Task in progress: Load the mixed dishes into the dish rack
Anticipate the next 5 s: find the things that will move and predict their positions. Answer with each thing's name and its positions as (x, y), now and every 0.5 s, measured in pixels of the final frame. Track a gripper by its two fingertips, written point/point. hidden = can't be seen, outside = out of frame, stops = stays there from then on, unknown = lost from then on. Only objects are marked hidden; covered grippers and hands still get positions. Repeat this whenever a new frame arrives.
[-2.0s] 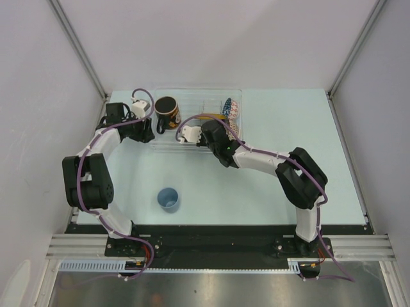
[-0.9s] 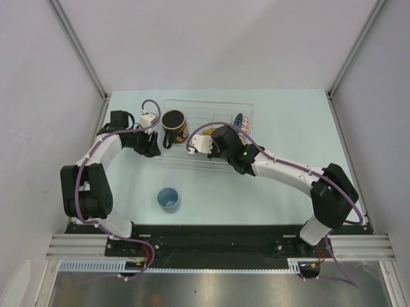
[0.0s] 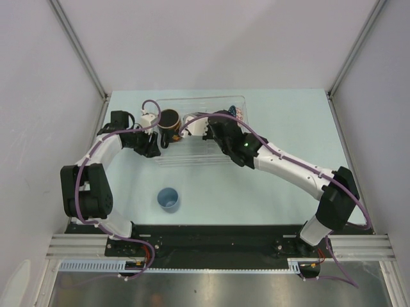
robot's right gripper: (220, 117)/(221, 114) (222, 116)/(222, 114) (221, 116)/(222, 113) (216, 111)/(217, 108) (218, 110)/(218, 108) (217, 109)/(217, 106) (218, 109)/(218, 106) (220, 113)/(220, 111) (218, 116)/(219, 113) (217, 119)/(218, 110) (218, 119)/(222, 100)

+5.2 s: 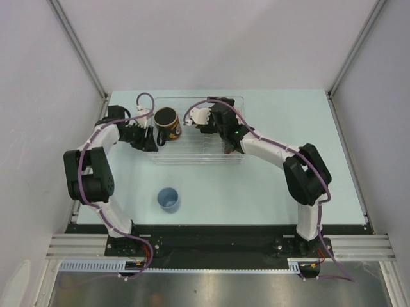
light blue cup: (168, 200) (168, 200) (168, 200) (168, 200) (168, 200) (173, 177) (182, 116) (190, 96) (195, 103) (202, 105) (213, 102)
robot's left gripper: (151, 147)/(157, 150) (144, 141)/(151, 144) (138, 130)/(146, 136) (153, 182)/(157, 192) (163, 189)/(166, 197) (171, 176)/(171, 176) (181, 112)/(181, 112) (188, 98)/(188, 98) (193, 102)/(193, 102) (199, 104)/(199, 104) (198, 105)/(199, 105)
robot's right gripper: (218, 118)/(223, 98) (230, 117)/(240, 96) (242, 118)/(259, 102) (249, 123)/(271, 116) (253, 125)/(276, 120) (247, 121)/(270, 117) (228, 105)/(239, 103) (219, 101)/(215, 103) (210, 106)/(208, 107) (201, 106)/(200, 107) (201, 106)/(202, 107)

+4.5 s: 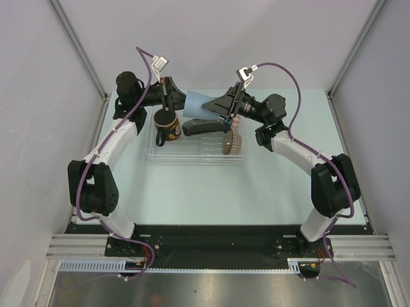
clear wire dish rack: (197, 130) (197, 130) (197, 130) (197, 130) (197, 130) (197, 130) (201, 131) (208, 134) (213, 136) stops
black mug with orange pattern: (167, 125) (167, 125) (167, 125) (167, 125) (167, 125) hidden (170, 127) (175, 133) (178, 136) hidden hidden
black and yellow rectangular dish: (205, 126) (205, 126) (205, 126) (205, 126) (205, 126) (205, 126) (208, 126) (214, 129) (218, 131) stops
blue and red patterned bowl: (233, 118) (233, 118) (233, 118) hidden (233, 118) (233, 118) (235, 118) (239, 118) stops
brown patterned bowl: (233, 143) (233, 143) (233, 143) (233, 143) (233, 143) (233, 143) (238, 141) (245, 142) (250, 143) stops
light blue cup: (201, 106) (212, 102) (210, 89) (189, 127) (181, 138) hidden hidden hidden hidden hidden (191, 155)
robot's left gripper: (198, 104)/(198, 104) (199, 105)/(199, 105) (165, 110)/(169, 111) (140, 129)/(145, 129) (143, 139)/(148, 139) (143, 143)/(148, 143) (156, 145)/(161, 145) (169, 160)/(174, 162) (158, 152)/(164, 155) (144, 151)/(150, 153) (145, 151)/(150, 153)
robot's right gripper: (202, 106)/(201, 107) (201, 106)/(201, 107) (216, 91)/(226, 91) (183, 131)/(197, 122) (176, 144)/(188, 132) (173, 151)/(184, 139) (178, 151)/(188, 139) (186, 155)/(196, 142) (191, 158)/(201, 145) (187, 163)/(197, 150) (186, 163)/(196, 151)

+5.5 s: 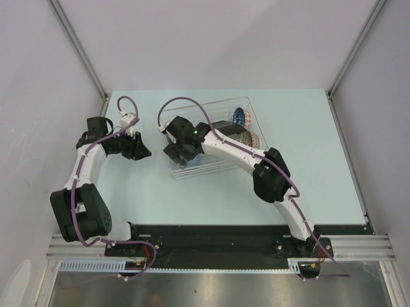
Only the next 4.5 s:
robot's right gripper: (183, 164)/(197, 149) (181, 160)/(195, 144) (183, 145)/(199, 128) (190, 147)/(205, 129) (192, 150)/(206, 132) (190, 151)/(204, 134) (189, 145)/(204, 128) (190, 145)/(205, 128) (235, 120)/(259, 112) (239, 138)/(262, 132)

